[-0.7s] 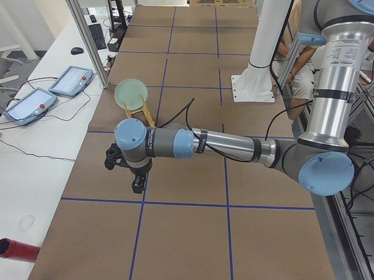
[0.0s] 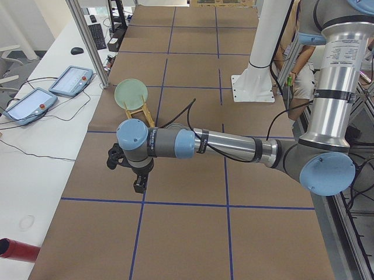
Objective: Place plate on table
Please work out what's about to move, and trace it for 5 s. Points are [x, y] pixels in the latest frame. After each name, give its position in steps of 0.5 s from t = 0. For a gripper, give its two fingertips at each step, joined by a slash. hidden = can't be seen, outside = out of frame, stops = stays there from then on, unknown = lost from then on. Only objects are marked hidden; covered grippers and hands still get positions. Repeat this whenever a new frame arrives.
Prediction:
pale green plate: [131, 94] [131, 94] [131, 94] [131, 94] [131, 94] [131, 94] [131, 93] [131, 93] [133, 82] [145, 78] [163, 84]
black robot gripper: [140, 193]/[141, 188] [144, 172]/[145, 168] [147, 148]/[148, 143] [148, 122]/[148, 118] [144, 109]/[144, 105] [141, 96]/[140, 92] [139, 92]/[138, 88] [138, 89]/[138, 86] [140, 77]/[140, 75] [148, 71]/[147, 70] [159, 74]/[158, 73]

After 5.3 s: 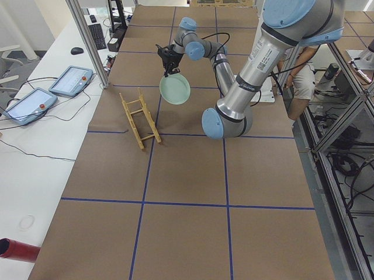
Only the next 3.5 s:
pale green plate: [175, 89] [181, 95] [188, 102] [192, 106] stops
black robot gripper: [167, 76]/[165, 75] [171, 82]/[168, 80] [176, 88]/[171, 84] [174, 91]/[169, 87] [152, 92]/[154, 88] [136, 115]/[138, 111] [141, 150]/[143, 146] [145, 180]/[147, 176]

